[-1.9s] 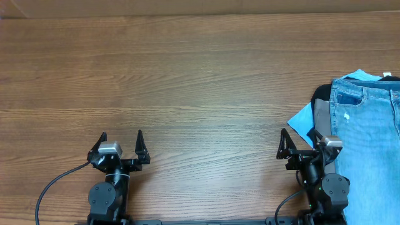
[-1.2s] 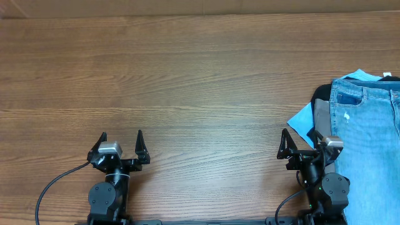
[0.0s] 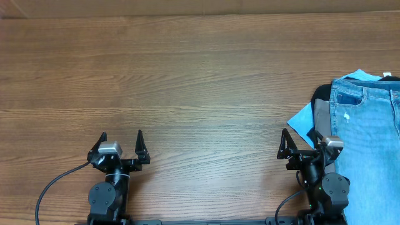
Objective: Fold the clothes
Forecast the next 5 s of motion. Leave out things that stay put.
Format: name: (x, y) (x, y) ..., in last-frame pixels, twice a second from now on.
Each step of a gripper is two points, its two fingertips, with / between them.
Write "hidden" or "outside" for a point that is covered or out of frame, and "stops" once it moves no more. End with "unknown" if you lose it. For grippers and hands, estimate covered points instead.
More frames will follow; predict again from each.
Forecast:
robot's right gripper: (283, 130)/(312, 132) (283, 130)/(312, 132) (283, 130)/(312, 132) (283, 130)/(312, 132) (283, 130)/(312, 132) (283, 130)/(312, 132) (283, 130)/(312, 132) (283, 130)/(312, 132) (283, 130)/(312, 132) (283, 130)/(312, 132) (286, 123)/(316, 119)

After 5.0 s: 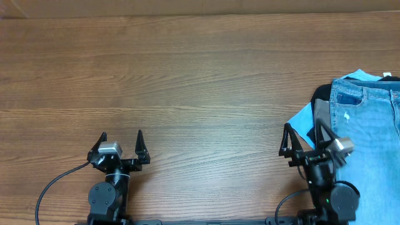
blue jeans: (369, 150) (369, 150) (369, 150) (369, 150) (369, 150) (369, 150) (379, 150) (384, 148) (299, 124) (248, 131) (241, 134)
robot's left gripper: (106, 133)/(139, 131) (110, 128)/(144, 129) (101, 116)/(139, 117) (129, 82)/(162, 83) (142, 91)/(172, 91) (143, 91)/(172, 91) (143, 93)/(172, 93) (144, 95)/(173, 94) (67, 50)/(115, 47) (20, 69)/(81, 63) (130, 43)/(163, 46)
robot's right gripper: (286, 123)/(316, 119) (279, 118)/(307, 117) (271, 85)/(300, 93) (320, 72)/(339, 88) (334, 80)/(347, 93) (337, 89)/(341, 92) (383, 77)/(383, 77) outside outside (207, 7)/(250, 1) (282, 38)/(326, 38)

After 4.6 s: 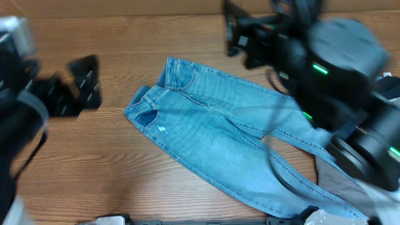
blue jeans: (241, 134) (241, 134) (241, 134) (241, 135) (192, 107) (136, 91) (125, 89) (125, 89) (125, 89) (131, 89) (154, 90)
robot's left gripper: (48, 59)/(101, 55) (139, 44)/(169, 47) (157, 55)/(178, 58) (177, 63)/(177, 63) (109, 27)/(111, 27) (14, 46)/(42, 31) outside/(32, 32) outside outside outside outside/(11, 95)
robot's right gripper: (232, 5)/(278, 1) (271, 43)/(314, 43) (256, 64)/(297, 65) (258, 67)/(295, 70) (258, 68)/(295, 71) (260, 73)/(296, 79) (245, 87)/(284, 96) (252, 125)/(282, 132) (260, 151)/(277, 162) (265, 159)/(265, 159) (314, 129)/(314, 129)

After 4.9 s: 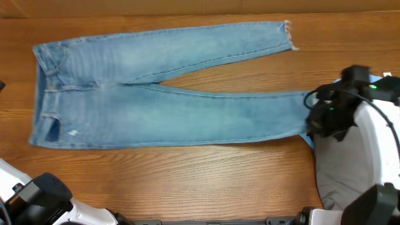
blue jeans: (153, 90) (159, 91) (159, 91) (158, 91) (160, 93) (159, 96) (159, 96) (159, 96) (159, 96) (161, 96) (166, 97)
robot's left gripper: outside/(1, 87) (28, 148)/(40, 132) (45, 156)/(54, 141) (47, 151)/(51, 144) (53, 161)/(57, 154) (48, 162)/(51, 158) (47, 168)/(55, 153) (32, 170)/(36, 153) (42, 167)/(46, 156) (46, 159)/(46, 158) (43, 156)/(43, 155)
robot's right gripper: (309, 129)/(309, 129) (311, 128)/(311, 128) (311, 127)/(311, 127) (311, 127)/(311, 127) (315, 122)/(315, 122) (316, 120)/(316, 120) (316, 121)/(316, 121) (316, 121)/(316, 122) (316, 122)/(316, 123) (316, 122)/(317, 122) (321, 119)/(321, 119)

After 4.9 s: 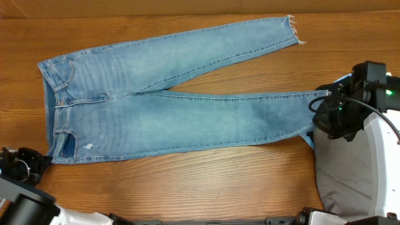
blue jeans: (163, 96) (177, 104) (191, 112) (175, 109) (170, 109) (166, 109) (165, 108) stops
robot's left gripper: (50, 159)/(50, 158) outside outside (22, 179)/(23, 178) (40, 187)/(41, 185) (34, 184)/(37, 178) (39, 186)/(42, 180) (40, 187)/(43, 181) (42, 188)/(45, 182) (41, 191)/(47, 179) (37, 183)/(43, 170)
robot's right gripper: (317, 124)/(317, 124) (352, 94)/(352, 94) (377, 72)/(377, 72) (352, 53)/(353, 54) (332, 33)/(333, 34) (316, 33)/(316, 33) (296, 30)/(297, 31) (275, 14)/(275, 14) (271, 8)/(271, 8) (260, 20)/(279, 35) (272, 29)/(294, 43)

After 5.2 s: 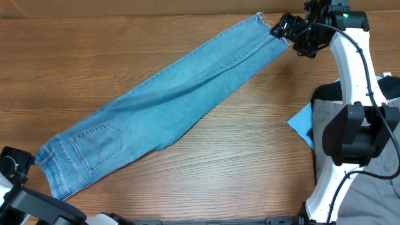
blue jeans: (162, 107) (161, 108) (161, 108) (162, 107) (162, 106) (158, 105) (143, 101) (142, 102) (137, 106) (127, 111) (127, 111)
robot's left gripper: (25, 179)/(31, 164) (31, 157)/(43, 139) (53, 168)/(62, 151) (71, 165)/(73, 162) (87, 137)/(90, 134) (114, 157)/(116, 156) (50, 125)/(55, 120) (87, 132)/(92, 127) (71, 154)/(72, 153) (61, 125)/(67, 118) (79, 131)/(88, 124)
robot's right gripper: (271, 33)/(293, 47) (270, 42)/(292, 56) (272, 56)/(296, 70) (273, 63)/(297, 78) (273, 63)/(297, 78) (273, 65)/(297, 79) (267, 68)/(292, 82) (264, 59)/(291, 70) (266, 65)/(294, 76) (265, 71)/(283, 78) (264, 70)/(278, 77)

